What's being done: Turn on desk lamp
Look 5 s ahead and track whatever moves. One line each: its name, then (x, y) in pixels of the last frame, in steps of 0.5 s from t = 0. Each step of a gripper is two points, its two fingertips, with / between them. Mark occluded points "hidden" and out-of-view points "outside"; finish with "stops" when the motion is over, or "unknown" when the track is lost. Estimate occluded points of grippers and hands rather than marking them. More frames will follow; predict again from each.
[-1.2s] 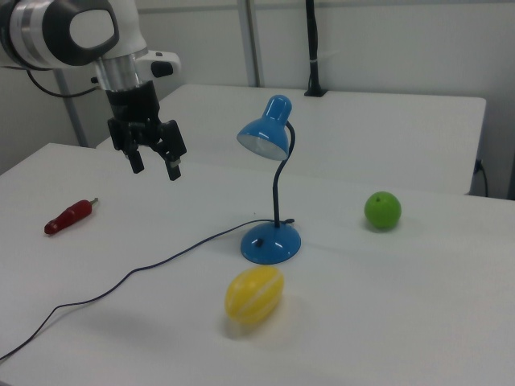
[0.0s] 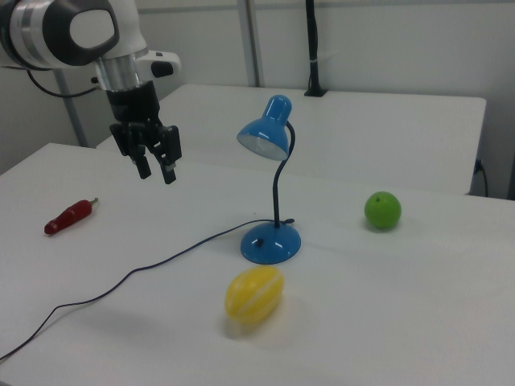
black robot gripper: (146, 177)/(170, 183) (156, 179)/(168, 181) (173, 187)/(177, 187) (198, 204)/(202, 203) (220, 220)/(224, 219) (239, 235)/(243, 234) (249, 239)/(253, 237) (257, 240)/(261, 238) (260, 241)/(264, 239) stops

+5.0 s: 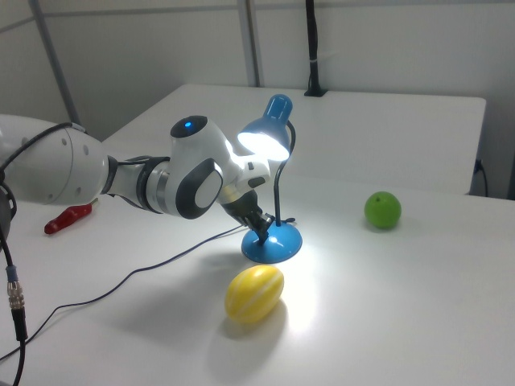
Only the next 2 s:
black robot gripper: (262, 241)/(266, 239) (260, 239)/(264, 237) (229, 226)/(234, 224) (177, 204)/(182, 203) (138, 188)/(143, 187)

